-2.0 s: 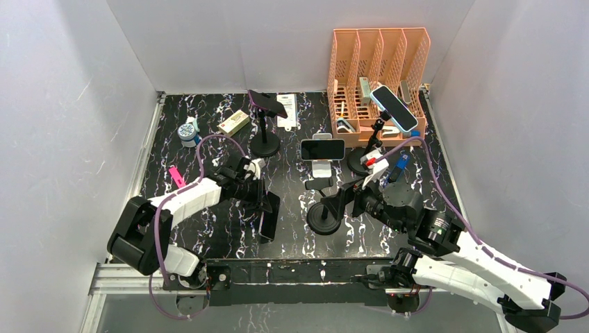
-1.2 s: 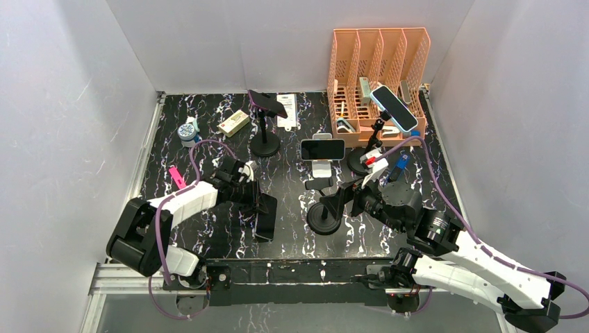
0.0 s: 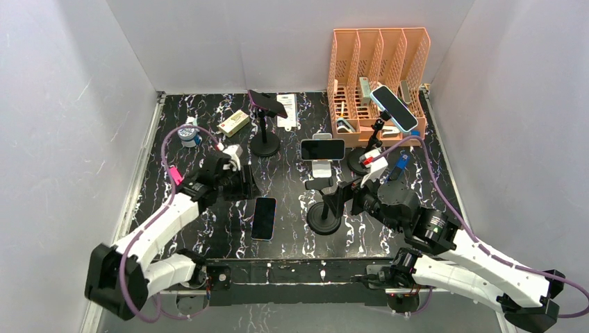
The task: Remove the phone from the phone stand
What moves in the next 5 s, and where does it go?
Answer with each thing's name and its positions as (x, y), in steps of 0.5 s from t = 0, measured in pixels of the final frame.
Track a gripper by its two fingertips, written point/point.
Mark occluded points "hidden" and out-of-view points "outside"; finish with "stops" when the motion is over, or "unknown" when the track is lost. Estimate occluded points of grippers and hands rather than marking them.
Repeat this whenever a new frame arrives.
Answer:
black round-base clamp stand: (322, 207) (322, 207) (322, 207) (322, 207) (322, 207) (323, 207) (318, 209) (315, 210) (311, 212) stops
robot's left gripper: (245, 194)/(259, 193) (230, 169)/(246, 169) (232, 167)/(247, 168) (233, 167)/(248, 169) (233, 168)/(248, 169) (233, 169)/(248, 170) (227, 169)/(242, 169) (232, 169)/(246, 170) (277, 167)/(286, 169) (298, 177)/(308, 180) (304, 185)/(311, 187)
robot's right gripper: (323, 195)/(346, 184) (321, 198)/(345, 186) (319, 208)/(340, 195) (317, 202)/(334, 192) (317, 201)/(330, 194) (322, 199)/(327, 196) (319, 201)/(323, 198) (314, 198)/(318, 195) (311, 201)/(315, 197) stops

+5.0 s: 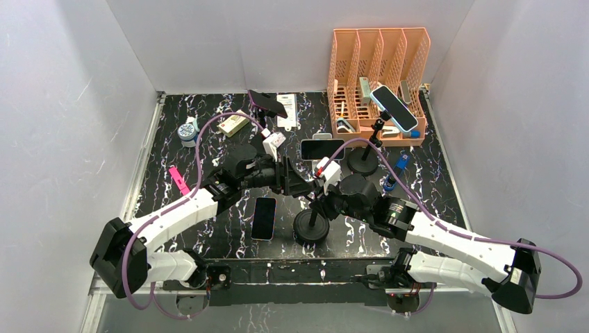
black round-base clamp stand: (310, 213) (311, 212) (305, 209) (299, 203) (270, 186) (242, 169) (222, 154) (214, 148) (207, 142) stops
robot's left gripper: (304, 185)/(311, 187) (307, 185)/(311, 187) (303, 186)/(307, 187) (298, 182)/(303, 183) (276, 158)/(283, 157) (222, 144)/(228, 140) (202, 134)/(207, 128) (188, 124)/(192, 118) (189, 126)/(192, 120) (187, 132)/(191, 126) (182, 130)/(195, 112)
robot's right gripper: (310, 203)/(313, 200) (310, 204)/(314, 200) (303, 207)/(319, 191) (309, 207)/(326, 189) (311, 205)/(329, 187) (313, 205)/(330, 187) (314, 208)/(330, 190) (313, 212)/(329, 193) (313, 212)/(329, 194) (316, 212)/(332, 194) (318, 208)/(335, 191)

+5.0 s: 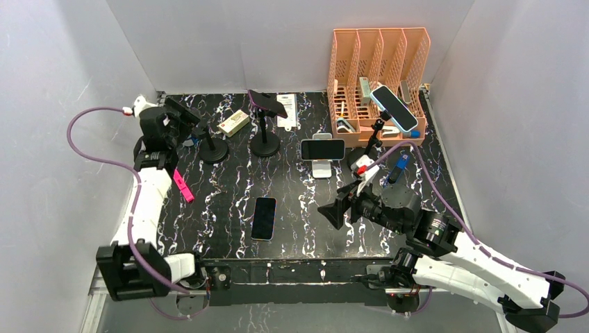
robot's left gripper: (183, 128)/(197, 111) (233, 135)/(250, 131) (255, 148)/(272, 150) (262, 155)/(278, 162) (265, 158)/(281, 166) (267, 160)/(284, 169) (271, 163)/(288, 174) (274, 165)/(290, 176) (273, 165)/(290, 178) (277, 164)/(294, 174) (312, 136)/(329, 136)
robot's right gripper: (318, 207)/(336, 191) (317, 186)/(343, 177) (335, 132)/(364, 132) (356, 132)/(386, 134) (372, 110)/(402, 116) (390, 103)/(417, 113) (419, 94)/(439, 112) (416, 112)/(423, 133) (411, 116)/(410, 135) (409, 117)/(405, 130) (406, 118)/(402, 127)

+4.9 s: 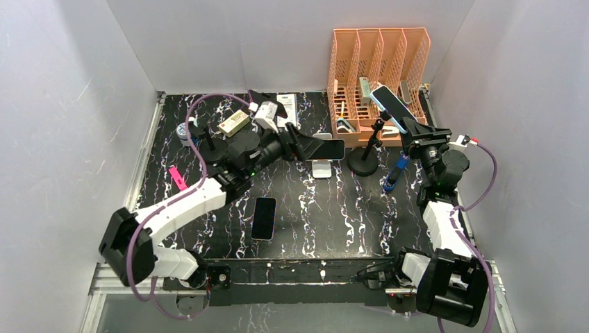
phone with light blue case: (394, 109) (394, 109) (394, 109) (393, 108) (392, 108) (390, 108) (389, 109) (389, 109) (388, 111) (384, 114) (376, 124)
tall black round-base phone stand: (368, 145) (368, 145) (368, 145) (368, 145) (368, 145) (368, 145) (368, 145) (368, 145) (368, 145) (368, 151) (356, 159)
robot's left gripper: (306, 139)/(322, 140) (345, 134)/(362, 128) (370, 127)/(386, 117) (378, 123)/(393, 113) (385, 119)/(394, 113) (384, 120)/(395, 113) (379, 120)/(390, 113) (381, 118)/(389, 112) (384, 117)/(388, 114) (380, 122)/(384, 118) (370, 131)/(374, 127)
robot's right gripper: (406, 117)/(403, 127) (405, 118)/(403, 126) (404, 117)/(403, 125) (403, 118)/(403, 124) (402, 117)/(401, 124) (401, 118)/(400, 123) (400, 118)/(400, 123) (400, 118)/(400, 124) (399, 116)/(399, 129) (401, 109)/(407, 128) (405, 102)/(417, 119)

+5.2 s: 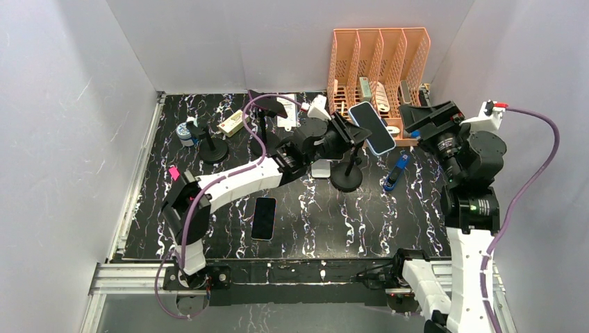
phone with light blue case: (373, 128) (357, 140) (339, 152) (325, 161) (323, 162) (313, 165) (315, 165) (318, 165) stops
tall black round-base phone stand: (351, 162) (336, 172) (320, 182) (307, 190) stops
robot's left gripper: (366, 135)/(370, 132) (361, 153)/(366, 151) (324, 164)/(329, 162) (319, 167)/(323, 164) (317, 168)/(321, 165) (306, 170)/(308, 168) (306, 170)/(308, 168) (309, 170)/(313, 168) (302, 174)/(312, 170) (282, 161)/(298, 157) (257, 154)/(278, 147)
robot's right gripper: (403, 106)/(418, 121) (400, 114)/(420, 126) (380, 129)/(401, 134) (367, 133)/(388, 135) (363, 135)/(385, 135) (357, 144)/(379, 143) (354, 147)/(375, 145) (355, 150)/(375, 147) (355, 152)/(375, 149) (365, 147)/(390, 147) (377, 137)/(405, 145)

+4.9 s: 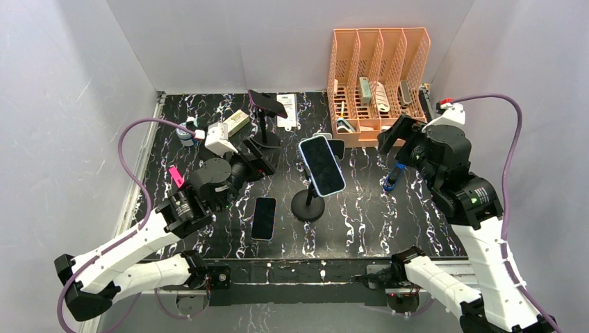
robot's left gripper: (259, 153)/(280, 147) (250, 158)/(273, 152) (248, 159)/(271, 158) (260, 164)/(282, 166) (259, 163)/(282, 165) (259, 164)/(282, 165) (259, 164)/(281, 165) (258, 165)/(281, 166) (261, 167)/(283, 168) (269, 166)/(290, 168) (283, 166)/(301, 171)
robot's right gripper: (380, 134)/(409, 144) (353, 144)/(381, 140) (333, 151)/(359, 143) (330, 172)/(355, 162) (326, 179)/(350, 168) (319, 182)/(343, 170) (311, 187)/(337, 174) stops

